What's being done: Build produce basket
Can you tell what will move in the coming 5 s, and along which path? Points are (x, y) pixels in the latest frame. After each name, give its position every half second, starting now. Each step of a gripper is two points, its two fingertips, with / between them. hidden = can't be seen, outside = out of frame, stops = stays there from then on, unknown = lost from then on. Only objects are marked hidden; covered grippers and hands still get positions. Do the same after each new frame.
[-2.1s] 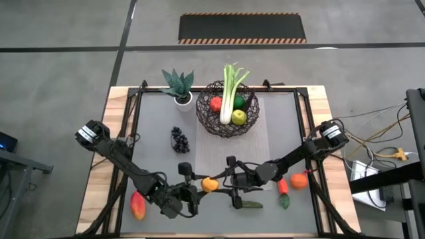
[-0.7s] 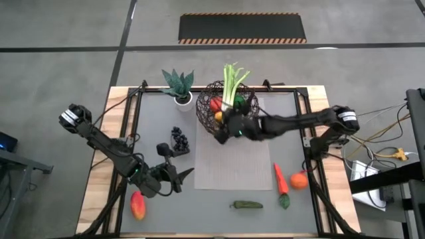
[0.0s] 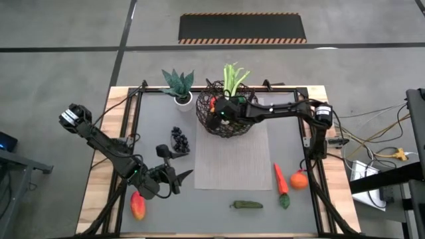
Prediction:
robot's left gripper: (188, 154)/(193, 169) (188, 154)/(193, 169) (188, 154)/(193, 169) (188, 154)/(193, 169) (188, 154)/(193, 169) (194, 163)/(199, 178) (183, 197)/(191, 207) (137, 203)/(151, 208) (130, 203)/(145, 206) (134, 203)/(148, 207) (136, 205)/(146, 207)
robot's right gripper: (211, 111)/(217, 107) (210, 113)/(218, 106) (208, 115)/(216, 107) (208, 131)/(214, 120) (215, 169)/(216, 155) (220, 184)/(219, 169) (223, 184)/(221, 170) (224, 184)/(222, 170) stops

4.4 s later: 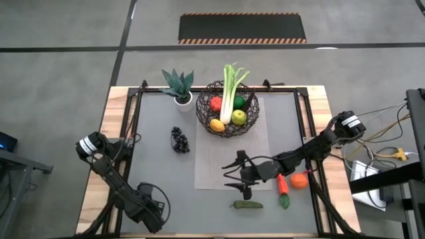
red mango: hidden hidden (171, 201) (191, 192) (204, 183) (210, 177) (213, 175) (214, 175) (216, 174) (222, 173) (222, 170)
robot's left gripper: (134, 204)/(147, 208) (136, 204)/(146, 207) (172, 198)/(179, 206) (193, 181)/(198, 193) (209, 175)/(213, 186) (212, 166)/(217, 178) (216, 167)/(220, 179) (215, 166)/(221, 180) (212, 166)/(218, 183) (205, 171)/(209, 189) (201, 168)/(204, 186)
robot's right gripper: (224, 184)/(222, 170) (225, 183)/(224, 169) (226, 183)/(224, 169) (225, 186)/(222, 171) (215, 189)/(213, 173) (213, 184)/(212, 169) (212, 180)/(212, 166) (212, 179)/(212, 168) (214, 179)/(214, 169) (218, 178)/(219, 168) (219, 175)/(220, 165)

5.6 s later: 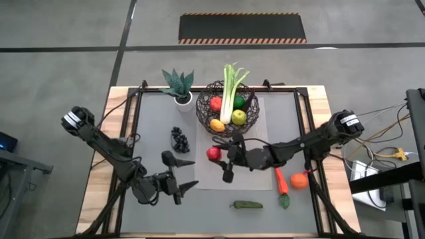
red mango: (214, 154) (214, 122) (218, 99) (216, 103) (214, 107) stops
robot's left gripper: (195, 163)/(198, 180) (185, 150)/(191, 168) (182, 148)/(188, 165) (182, 148)/(187, 165) (182, 148)/(187, 165) (182, 148)/(187, 165) (182, 148)/(187, 165) (182, 148)/(188, 165) (192, 162)/(195, 180) (205, 179)/(206, 197) (203, 176)/(205, 194)
robot's right gripper: (210, 157)/(213, 148) (209, 126)/(214, 118) (214, 98)/(221, 94) (207, 102)/(213, 98) (205, 103)/(214, 98) (209, 102)/(218, 95) (222, 140)/(226, 130) (238, 187)/(239, 174) (249, 205)/(249, 191) (252, 209)/(251, 195) (245, 215)/(243, 201)

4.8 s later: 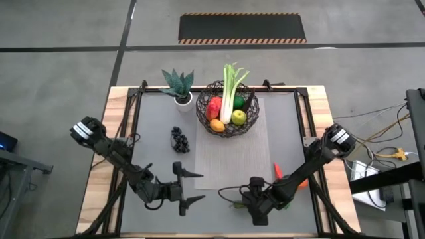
green cucumber: (248, 204) (248, 204) (244, 201) (241, 198) (235, 187) (230, 177) (224, 167) (225, 147) (227, 127) (232, 115) (237, 104)
robot's left gripper: (203, 177)/(205, 195) (203, 176)/(205, 194) (203, 175)/(205, 194) (203, 174)/(206, 192) (203, 173)/(206, 191) (202, 172)/(205, 190) (201, 170)/(204, 188) (195, 165)/(198, 183) stops
robot's right gripper: (249, 212)/(249, 198) (244, 213)/(242, 202) (243, 208)/(242, 205) (236, 200)/(235, 197) (225, 181)/(225, 179) (221, 174)/(221, 171) (217, 168)/(218, 165) (222, 138)/(223, 136) (222, 126)/(223, 124) (225, 110)/(227, 108) (233, 103)/(235, 101)

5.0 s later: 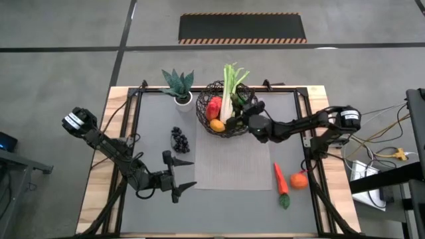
green cucumber: (237, 104) (235, 111) (232, 117) stops
robot's left gripper: (194, 164)/(197, 181) (193, 162)/(197, 180) (193, 162)/(197, 180) (193, 160)/(197, 178) (187, 144)/(196, 157) (176, 135)/(187, 139) (173, 136)/(185, 140) (176, 138)/(183, 141) (179, 139)/(183, 141) (186, 143)/(190, 146) (194, 150)/(196, 154)
robot's right gripper: (233, 103)/(235, 101) (231, 107)/(234, 106) (229, 109)/(236, 106) (231, 113)/(239, 107) (240, 141)/(244, 132) (238, 151)/(241, 141) (236, 153)/(239, 143) (236, 153)/(239, 143) (236, 153)/(239, 143) (233, 154)/(237, 144) (223, 162)/(228, 147)

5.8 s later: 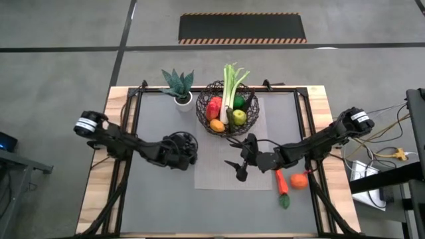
dark grape bunch: (185, 144) (184, 144) (191, 148) (200, 154) (205, 159) (209, 163) (212, 165) (212, 165) (215, 158) (224, 130) (229, 114)
robot's left gripper: (185, 141)/(195, 147) (188, 144)/(193, 147) (192, 146)/(192, 146) (204, 158)/(204, 159) (209, 161)/(209, 162) (213, 163)/(213, 164) (214, 166)/(214, 166) (212, 162)/(213, 170) (205, 160)/(206, 171) (197, 154)/(198, 165) (195, 152)/(196, 163)
robot's right gripper: (225, 160)/(229, 146) (225, 160)/(229, 146) (225, 160)/(230, 147) (221, 164)/(225, 149) (214, 169)/(216, 155) (213, 168)/(214, 158) (212, 166)/(212, 164) (212, 165)/(212, 165) (215, 161)/(215, 161) (227, 135)/(227, 135) (242, 101)/(242, 101)

